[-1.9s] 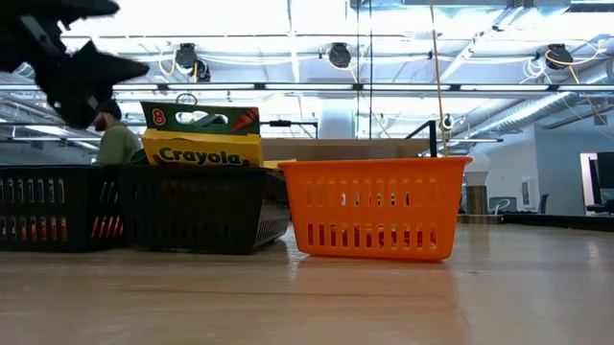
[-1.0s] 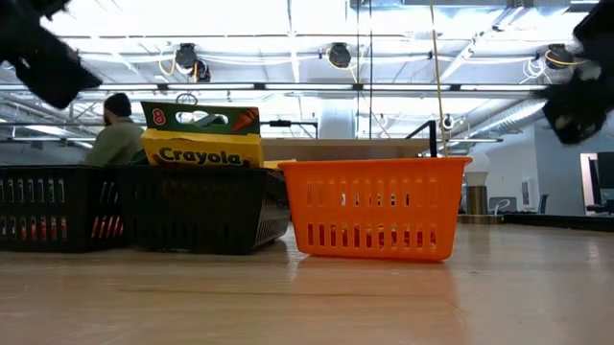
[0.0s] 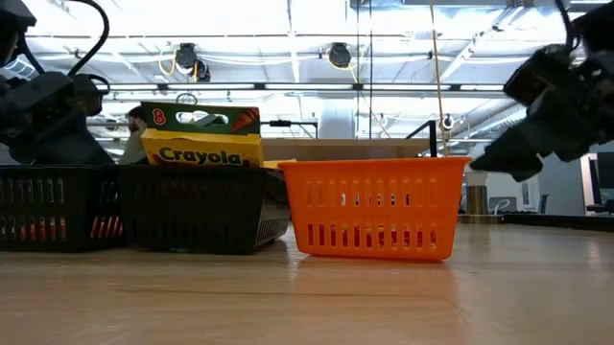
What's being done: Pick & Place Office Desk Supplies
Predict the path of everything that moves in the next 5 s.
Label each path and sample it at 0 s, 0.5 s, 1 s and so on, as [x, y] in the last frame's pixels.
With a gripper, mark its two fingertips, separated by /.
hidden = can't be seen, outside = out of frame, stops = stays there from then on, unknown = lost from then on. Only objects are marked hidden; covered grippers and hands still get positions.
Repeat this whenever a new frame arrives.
orange plastic basket: [374, 207] [374, 207] [377, 207] [381, 207] [382, 193] [389, 112] [398, 34] [393, 61] [381, 92] [384, 106] [380, 105]
Crayola crayon box: [202, 158] [202, 158] [208, 157] [217, 156] stops
robot's left gripper: [119, 191]/[121, 175] [128, 176]/[132, 153] [119, 180]/[121, 153] [118, 178]/[118, 150] [118, 177]/[118, 148] [119, 175]/[119, 146] [120, 175]/[120, 145] [121, 173]/[119, 146] [123, 168]/[123, 137] [127, 160]/[127, 126] [131, 151]/[130, 115]
robot's right gripper: [483, 166]/[471, 178] [412, 135]/[408, 145] [379, 158]/[381, 169] [380, 183]/[383, 191] [390, 220]/[391, 226] [386, 137]/[386, 137] [409, 46]/[409, 46] [401, 87]/[401, 87] [382, 93]/[382, 93] [384, 103]/[384, 103] [378, 106]/[378, 106]

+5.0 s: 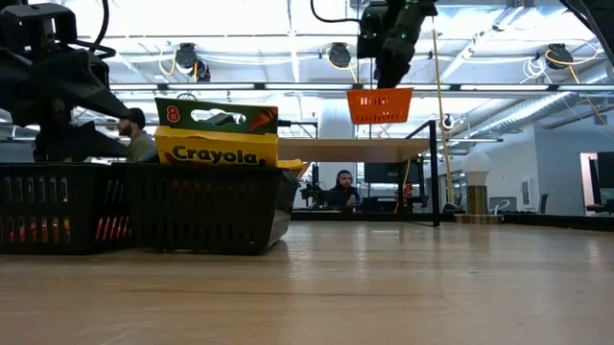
orange plastic basket: [380, 105] [382, 112] [383, 118] [379, 119] stops
robot's left gripper: [131, 151]/[130, 115] [132, 147]/[132, 110] [132, 147]/[132, 110] [132, 147]/[132, 110] [132, 147]/[132, 110] [132, 147]/[132, 110] [132, 147]/[131, 110] [133, 147]/[131, 111] [147, 110]/[133, 73] [156, 64]/[127, 23] [180, 66]/[160, 30]
robot's right gripper: [378, 106]/[378, 106] [377, 111]/[377, 111] [380, 125]/[380, 125] [377, 127]/[377, 127] [377, 127]/[377, 127] [378, 127]/[378, 128] [377, 116]/[377, 116] [368, 32]/[368, 39] outside [344, 56]/[335, 71] outside

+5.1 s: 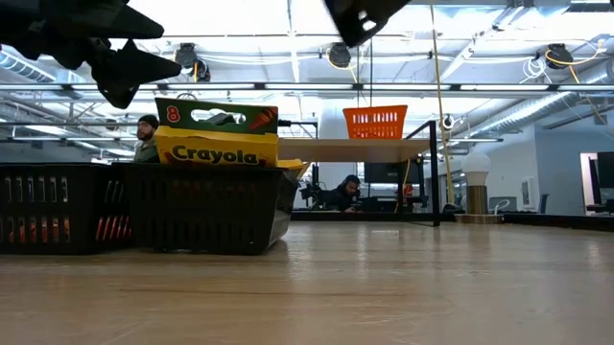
black plastic basket: [53, 208] [53, 208] [54, 208] [56, 208] [56, 208] [76, 208] [128, 208] [128, 208] [142, 208] [163, 208] [170, 197]
black plastic basket: [208, 208] [208, 208] [210, 207] [211, 207] [211, 207] [231, 208] [282, 209] [282, 209] [294, 209] [307, 209] [306, 204]
Crayola crayon box: [217, 156] [217, 156] [229, 158] [239, 160] [239, 160] [259, 161] [309, 165] [309, 165] [321, 165] [334, 166] [335, 160]
robot's left gripper: [181, 66]/[162, 30] [182, 65]/[161, 30] [168, 104]/[145, 83] [127, 100]/[123, 98] outside outside [91, 228]/[91, 228] [87, 232]/[87, 232] [100, 227]/[100, 227] [132, 215]/[132, 215] [148, 213]/[148, 213]
robot's right gripper: outside [210, 88]/[206, 116] [233, 76]/[234, 87] [279, 9]/[283, 16] [311, 52]/[315, 51] [322, 66]/[324, 64] [379, 112]/[379, 108] [396, 164]/[395, 165] [382, 212]/[382, 212] [374, 213]/[374, 213] [346, 257]/[346, 257]

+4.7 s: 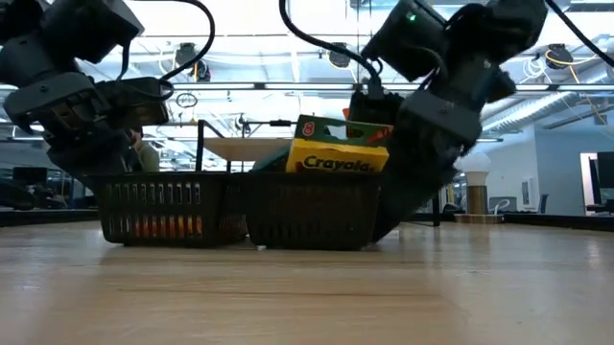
black plastic basket: [170, 208] [170, 189] [170, 177] [167, 181] [165, 194] [163, 207] stops
black plastic basket: [311, 210] [303, 200] [296, 191] [295, 190] [297, 200] [299, 210] stops
Crayola crayon box: [337, 166] [333, 156] [328, 146] [325, 143] [325, 150] [326, 157] stops
robot's left gripper: [141, 215]/[141, 215] [150, 211]/[150, 211] [163, 200]/[163, 199] [163, 201]/[163, 201] [151, 208]/[151, 208] [135, 216]/[134, 216] [94, 237]/[91, 235] [56, 205]/[37, 177] [101, 118]/[88, 72] [139, 140]/[119, 109] [141, 181]/[121, 159]
robot's right gripper: [370, 242]/[370, 242] [346, 249]/[346, 249] [346, 239]/[346, 239] [336, 218]/[336, 218] [353, 228]/[353, 228] [384, 245]/[384, 245] [416, 239]/[415, 239] [404, 225]/[403, 224] [423, 241]/[422, 239] [417, 240]/[418, 239] [409, 237]/[410, 236]

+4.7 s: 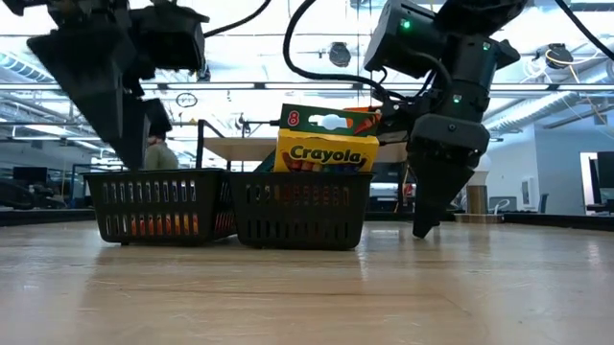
black plastic basket: [163, 207] [163, 206] [163, 206] [172, 191] [193, 154] [214, 118] [228, 95] [236, 81] [238, 88] [242, 102] [244, 114]
robot's left gripper: [136, 164]/[115, 138] [145, 191]/[126, 171] [142, 207]/[128, 194] [142, 192]/[141, 191] [174, 106]/[173, 105] [201, 69]/[201, 69] [219, 60]/[218, 59] [228, 50]/[228, 50] [230, 67]/[230, 66] [235, 84]/[235, 84] [235, 104]/[235, 104]
robot's right gripper: [416, 239]/[417, 238] [406, 236]/[407, 235] [406, 236]/[407, 235] [406, 236]/[407, 235] [406, 236]/[407, 235] [406, 236]/[407, 235] [405, 235]/[406, 235] [404, 235]/[406, 235] [404, 235]/[406, 235] [397, 232]/[399, 233] [395, 231]/[396, 232]

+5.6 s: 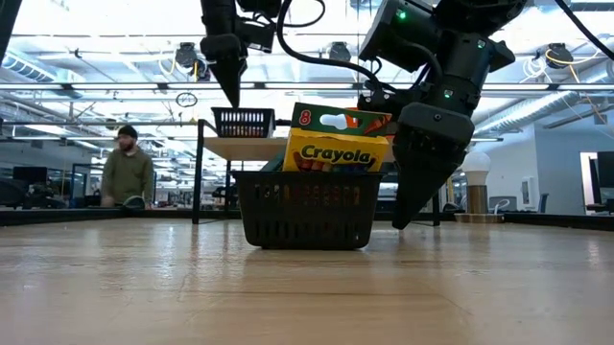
black plastic basket: [307, 209] [307, 209] [307, 209] [307, 209] [307, 209] [307, 209] [307, 209] [312, 209] [320, 209] stops
Crayola crayon box: [335, 156] [335, 156] [335, 156] [335, 156] [335, 156] [335, 156] [335, 156] [339, 158] [347, 161] stops
robot's left gripper: [235, 106]/[234, 106] [232, 93]/[231, 93] [232, 35]/[230, 25] [237, 34]/[227, 17] [244, 37]/[234, 18] [275, 62]/[265, 37] [275, 70]/[262, 35] [277, 128]/[264, 105] [300, 144]/[298, 143] [286, 145]/[282, 139] [300, 148]/[298, 143]
robot's right gripper: [395, 231]/[397, 232] [400, 234]/[402, 234] [444, 245]/[443, 242] [523, 246]/[514, 242] [550, 241]/[544, 237] [525, 235]/[521, 231] stops

